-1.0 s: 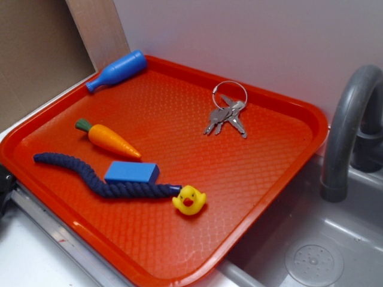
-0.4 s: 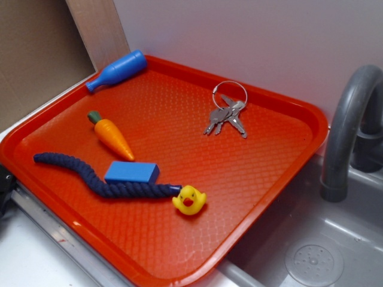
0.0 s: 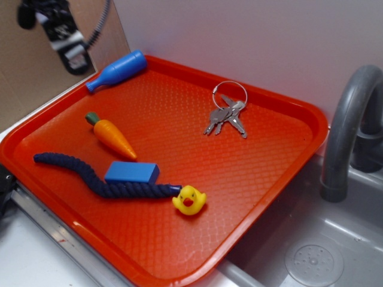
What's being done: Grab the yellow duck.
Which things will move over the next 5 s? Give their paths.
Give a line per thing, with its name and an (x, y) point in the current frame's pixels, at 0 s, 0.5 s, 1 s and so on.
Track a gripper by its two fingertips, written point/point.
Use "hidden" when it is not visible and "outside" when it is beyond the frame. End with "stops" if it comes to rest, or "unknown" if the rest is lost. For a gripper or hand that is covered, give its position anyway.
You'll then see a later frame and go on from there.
yellow rubber duck: (190, 200) (190, 200) (190, 200) (197, 210) (210, 227) (210, 227) (210, 227) (210, 227) (210, 227) (176, 179) (141, 131)
robot's right gripper: (40, 33)/(53, 51) (118, 83)/(110, 114) (154, 120)/(135, 159) (168, 170)/(145, 211) (184, 187)/(169, 217) (145, 129)/(140, 142) (176, 126)/(158, 152) (207, 166)/(172, 204) (199, 185)/(162, 223) (208, 207)/(179, 241) (176, 186)/(154, 215)

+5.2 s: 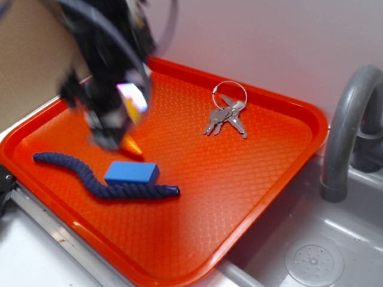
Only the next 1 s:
yellow rubber duck: (127, 112) (87, 42) (66, 1)
robot's right gripper: (139, 119)/(124, 147) (53, 0)/(55, 18) outside/(64, 4)

